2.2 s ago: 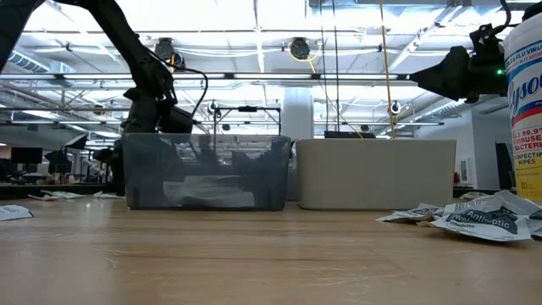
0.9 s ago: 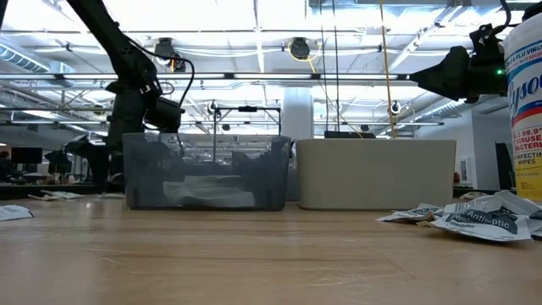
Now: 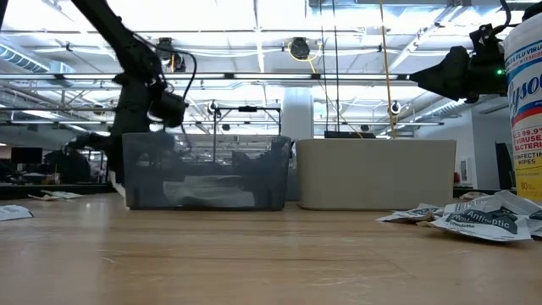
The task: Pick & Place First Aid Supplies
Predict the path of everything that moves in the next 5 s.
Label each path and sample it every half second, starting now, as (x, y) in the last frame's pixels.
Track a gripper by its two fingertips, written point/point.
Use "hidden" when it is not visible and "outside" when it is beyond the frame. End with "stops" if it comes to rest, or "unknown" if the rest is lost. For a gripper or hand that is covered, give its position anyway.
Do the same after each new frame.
white bandage packet: (124, 191) (144, 140) (167, 124) (191, 126) (210, 139) (205, 166) (209, 173) (213, 182) stops
robot's left gripper: (116, 184)/(117, 184) (143, 139)/(143, 139) (170, 121)/(170, 121) (203, 105)/(203, 105) (216, 139)/(216, 139) (219, 162)/(218, 162) (214, 155)/(205, 151) (205, 134)/(214, 128) (194, 134)/(212, 126) (147, 143)/(172, 138) (48, 168)/(84, 170)

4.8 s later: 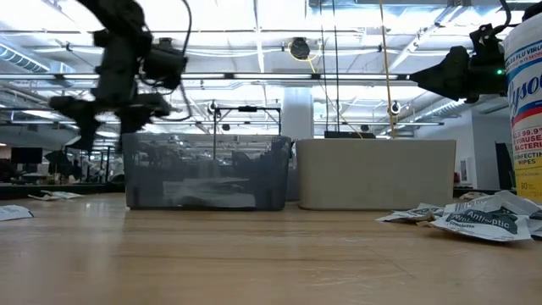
white bandage packet: (48, 197) (48, 197) (49, 197) (59, 196) (90, 188) (112, 156) (132, 130) (157, 134) (181, 148) (206, 163) (213, 184)
robot's left gripper: (86, 157)/(119, 157) (45, 179)/(82, 180) (48, 205)/(84, 205) (63, 205)/(73, 205) (81, 197)/(82, 197) (114, 146)/(114, 146) (95, 121)/(95, 121) (177, 106)/(177, 106) (187, 128)/(187, 128) (194, 155)/(194, 154) (192, 156)/(188, 146)

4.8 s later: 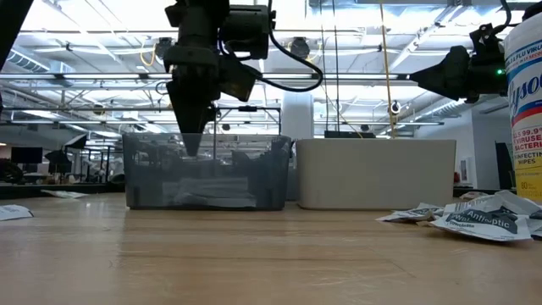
white bandage packet: (64, 194) (64, 194) (64, 194) (64, 194) (64, 194) (64, 194) (64, 194) (64, 194) (81, 181) (94, 147) (105, 128)
robot's left gripper: (193, 158)/(191, 151) (181, 141)/(173, 127) (165, 130)/(155, 122) (117, 145)/(135, 144) (64, 153)/(103, 155) (55, 179)/(96, 179) (48, 198)/(89, 197) (61, 201)/(73, 200) (74, 191)/(75, 191) (98, 149)/(98, 149) (95, 132)/(95, 132)

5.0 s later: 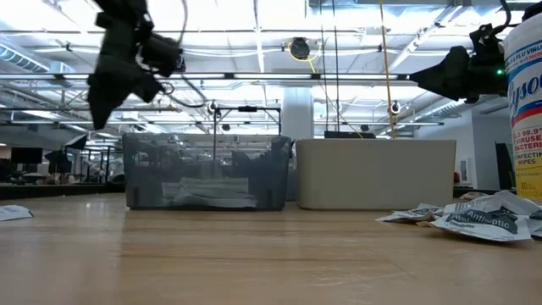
white bandage packet: (105, 128) (190, 115) (202, 130) (208, 147) (212, 169) (218, 183) stops
antiseptic towelette packet: (11, 213) (11, 213) (11, 213) (11, 213) (11, 213) (11, 213) (11, 213) (11, 213) (11, 213) (11, 213) (12, 195)
robot's left gripper: (95, 132)/(95, 132) (171, 118)/(171, 118) (194, 114)/(194, 114) (190, 160)/(190, 160) (195, 161)/(186, 158) (195, 141)/(181, 130) (165, 122)/(165, 104) (105, 110)/(109, 89) (30, 111)/(17, 88) (17, 158)/outside outside

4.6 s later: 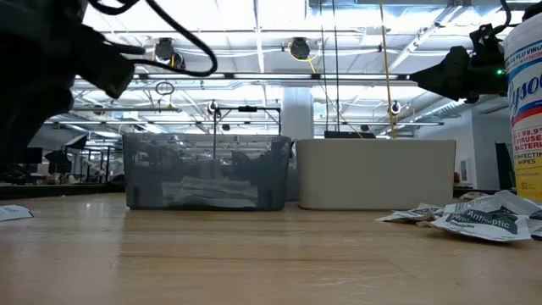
antiseptic towelette packet: (11, 213) (12, 191) (13, 170) (29, 147) (105, 122) (181, 97) (246, 114) (263, 172) (265, 177) hidden hidden
robot's left gripper: (5, 168)/outside outside outside outside (6, 100)/(5, 99) (174, 98)/(174, 97) (245, 121)/(245, 121) (253, 173)/(254, 172) (254, 177)/(260, 174) (255, 167)/(266, 164) (258, 164)/(271, 162)

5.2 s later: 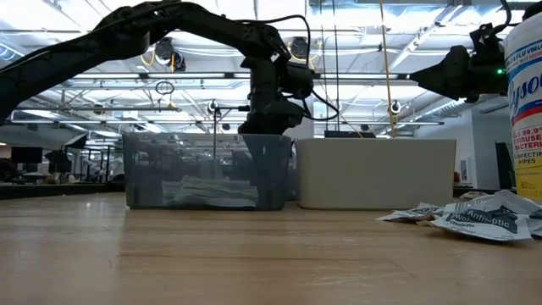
antiseptic towelette packet: hidden hidden hidden hidden hidden hidden hidden hidden (7, 172) (43, 96) (108, 84)
robot's left gripper: (258, 164)/(271, 161) (254, 136)/(266, 129) (241, 119)/(253, 111) (174, 115)/(186, 105) (49, 126)/(60, 119) outside outside outside outside (40, 98)/(40, 98) (104, 88)/(104, 88)

